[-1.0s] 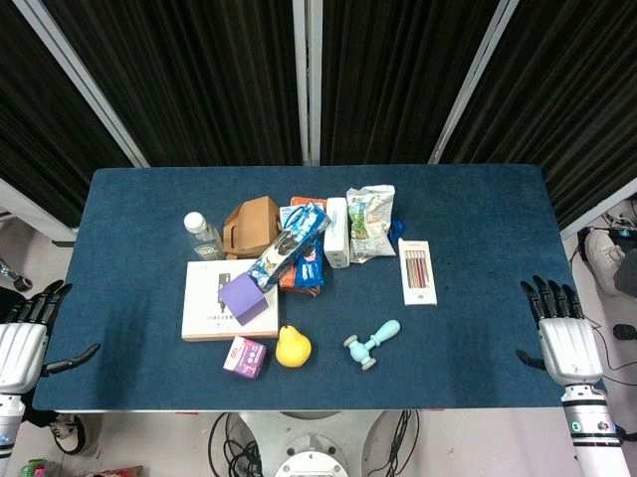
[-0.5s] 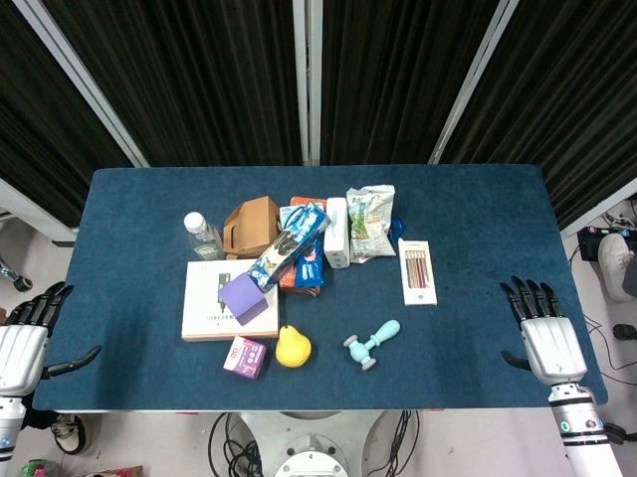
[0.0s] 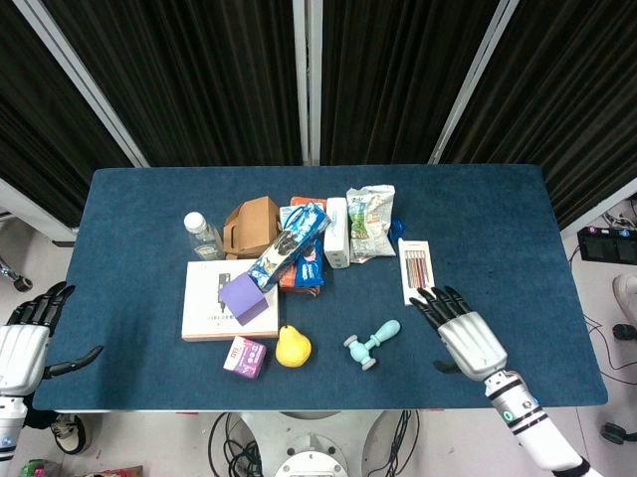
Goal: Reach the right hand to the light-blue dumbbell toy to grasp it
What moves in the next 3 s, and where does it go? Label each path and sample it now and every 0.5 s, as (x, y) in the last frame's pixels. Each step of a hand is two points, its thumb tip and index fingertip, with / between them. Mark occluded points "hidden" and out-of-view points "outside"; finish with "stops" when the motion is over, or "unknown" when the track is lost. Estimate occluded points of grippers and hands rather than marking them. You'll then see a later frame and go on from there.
light-blue dumbbell toy: (371, 344) (371, 344) (371, 344) (371, 344) (372, 344) (374, 337) (377, 316)
left robot hand: (102, 347)/(75, 286) (99, 348)/(71, 287) (96, 349)/(67, 288) (93, 349)/(63, 289) (90, 350)/(60, 289) stops
right robot hand: (435, 363)/(411, 299) (392, 374)/(358, 316) (379, 372)/(343, 318) (371, 370)/(338, 324) (368, 367)/(343, 331) (370, 359)/(348, 328) (371, 341)/(352, 306)

